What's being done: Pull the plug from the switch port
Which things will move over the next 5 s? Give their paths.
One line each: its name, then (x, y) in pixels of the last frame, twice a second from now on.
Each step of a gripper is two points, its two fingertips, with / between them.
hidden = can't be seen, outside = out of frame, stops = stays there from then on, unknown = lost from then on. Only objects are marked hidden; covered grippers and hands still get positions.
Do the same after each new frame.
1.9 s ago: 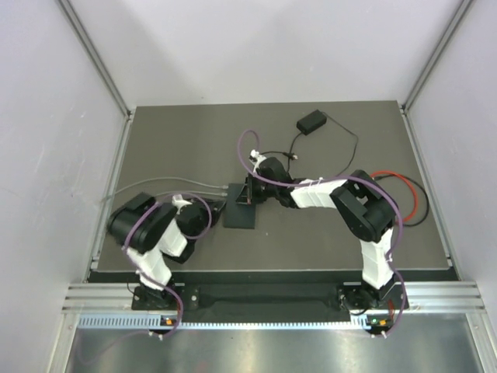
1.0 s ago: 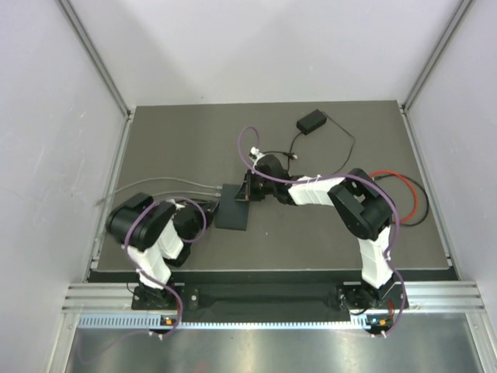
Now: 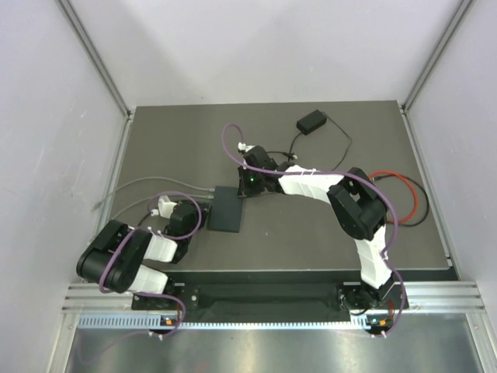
black network switch: (226, 209) (230, 208) (239, 209) stops
black ethernet cable: (159, 211) (163, 210) (169, 210) (170, 210) (171, 210) (172, 202) (202, 201) (214, 203) (243, 180) (359, 139) (395, 170)
gray ethernet cable: (151, 186) (154, 186) (161, 187) stops
robot's left gripper: (208, 206)/(208, 204) (215, 204)/(215, 202) (222, 205)/(223, 204) (223, 206)/(223, 204) (212, 208)/(213, 207) (216, 197)/(217, 196) (242, 222)/(243, 222) (251, 234)/(252, 234) (241, 231)/(250, 232) (230, 221)/(240, 221) (233, 227)/(242, 227)
robot's right gripper: (239, 195)/(239, 195) (233, 196)/(242, 193) (225, 194)/(241, 188) (229, 195)/(244, 188) (229, 195)/(243, 187) (230, 199)/(246, 191) (259, 178)/(277, 175) (232, 211)/(240, 209) (258, 193)/(258, 193) (369, 153)/(369, 153) (402, 186)/(402, 186)

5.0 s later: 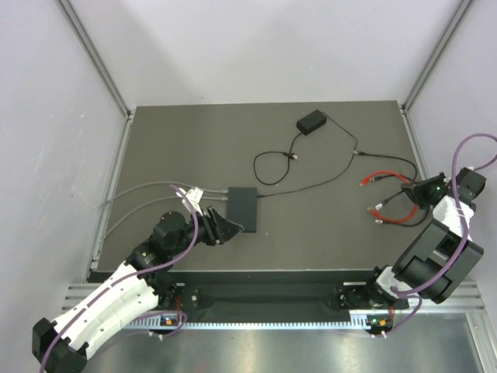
black ethernet cable: (398, 173) (398, 186) stops
robot's left gripper: (233, 228)/(242, 228) (227, 227)/(238, 225) (215, 213)/(221, 206) (218, 205)/(222, 197) (223, 206)/(226, 196) (222, 203)/(224, 196) (224, 200)/(225, 194) (226, 198)/(227, 195) (224, 199)/(225, 197) stops
robot's right gripper: (404, 188)/(404, 188) (394, 188)/(411, 207) (294, 172)/(304, 173) (240, 191)/(245, 191) (234, 192)/(239, 192) (234, 194)/(238, 194) (233, 194)/(236, 194) (232, 193)/(235, 193) (232, 192)/(235, 192) (226, 190)/(228, 190) (225, 191)/(225, 191)

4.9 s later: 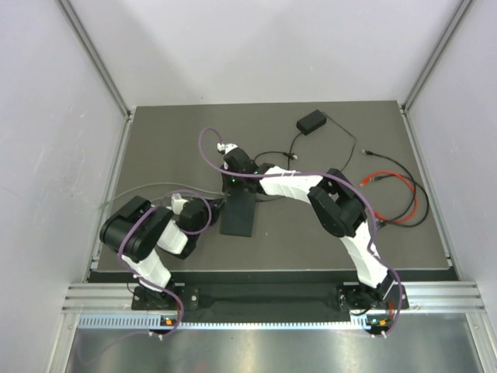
black network switch: (238, 214) (234, 215) (230, 217) (229, 216) (227, 216) (216, 207) (207, 200) stops
gray ethernet cable: (162, 204) (160, 202) (157, 199) (158, 192) (161, 177) (170, 171) (195, 173) (232, 181) (271, 169) (343, 155) (384, 179)
gray ethernet cable: (161, 190) (160, 189) (161, 187) (161, 186) (159, 186) (145, 194) (134, 203) stops
thin black power cord: (328, 167) (326, 170) (323, 172) (322, 172) (321, 172) (310, 167) (299, 162) stops
robot's left gripper: (221, 201)/(222, 199) (217, 201)/(217, 199) (217, 198)/(218, 196) (208, 197)/(209, 195) (207, 183)/(208, 182) (211, 189)/(212, 188) (230, 193)/(231, 193) (257, 217)/(258, 218) (254, 222)/(262, 224) (234, 210)/(249, 210) (211, 202)/(223, 195)
robot's right gripper: (225, 191)/(225, 191) (224, 191)/(224, 191) (228, 186)/(229, 185) (252, 209)/(268, 205) (245, 218)/(253, 217) (216, 185)/(220, 184) (237, 169)/(254, 169) (243, 168)/(256, 176) (253, 188)/(253, 188) (357, 165)/(357, 165) (379, 198)/(382, 200)

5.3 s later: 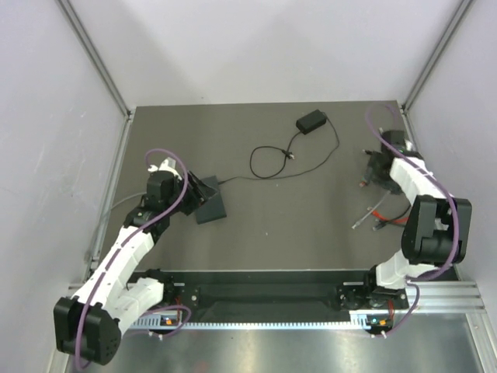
robot's left gripper: (204, 200)/(215, 192) (183, 206)/(190, 193) (177, 200)/(180, 188) (180, 196)/(183, 184) (184, 196)/(186, 187) (185, 193)/(186, 186) (185, 191)/(185, 187) (186, 190)/(186, 186) (186, 185)/(186, 185) (184, 190)/(184, 190) (175, 187)/(175, 187)
robot's right gripper: (370, 185)/(391, 192) (265, 164)/(274, 164) (212, 171)/(213, 171) (209, 186)/(209, 186) (206, 183)/(207, 184) (206, 185)/(207, 185) (204, 185)/(204, 185) (204, 186)/(204, 186) (204, 185)/(205, 185) (205, 185)/(205, 185) (197, 193)/(198, 192)

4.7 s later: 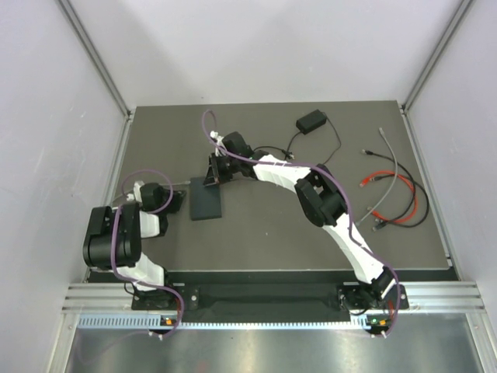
black network switch: (205, 198) (205, 198) (205, 198) (212, 197) (223, 196) (230, 195) stops
gray ethernet cable: (133, 197) (133, 197) (133, 197) (136, 199) (143, 203) (146, 204) (146, 204) (146, 204) stops
thin black power cord: (301, 162) (301, 162) (301, 162) (304, 161) (311, 160) (315, 159) stops
robot's left gripper: (184, 192)/(184, 192) (172, 187)/(172, 187) (163, 192)/(163, 192) (169, 197)/(170, 196) (189, 197)/(190, 194) (204, 193)/(205, 187) (203, 191)/(203, 185) (204, 189)/(204, 184) (207, 185)/(207, 181) stops
robot's right gripper: (204, 186)/(205, 185) (187, 194)/(188, 194) (186, 203)/(187, 203) (196, 203)/(197, 203) (217, 211)/(217, 211) (230, 181)/(231, 181) (228, 184)/(228, 184) (226, 184)/(226, 183) (225, 182)/(225, 182) (225, 183)/(226, 183) (214, 203)/(214, 203)

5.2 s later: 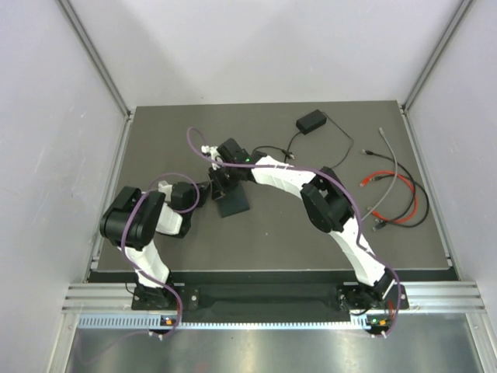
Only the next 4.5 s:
black network switch: (230, 194) (231, 195) (231, 196) (233, 195) (240, 193) stops
gray ethernet cable: (148, 200) (148, 200) (148, 200) (148, 201) (145, 201) (162, 198) (180, 203) (191, 207) (193, 206) (211, 193)
robot's left gripper: (207, 185)/(207, 183) (207, 186)/(207, 185) (207, 187)/(207, 186) (206, 189)/(206, 187) (200, 196)/(200, 194) (216, 204)/(217, 203) (235, 230)/(236, 230) (239, 236)/(239, 236) (239, 239)/(239, 239) (231, 243)/(238, 242)
robot's right gripper: (214, 198)/(215, 198) (222, 187)/(222, 187) (217, 194)/(217, 194) (213, 200)/(213, 200) (219, 206)/(221, 205) (230, 195)/(241, 188) (223, 202)/(235, 203) (215, 204)/(222, 206) (204, 217)/(205, 218) (212, 211)/(212, 211)

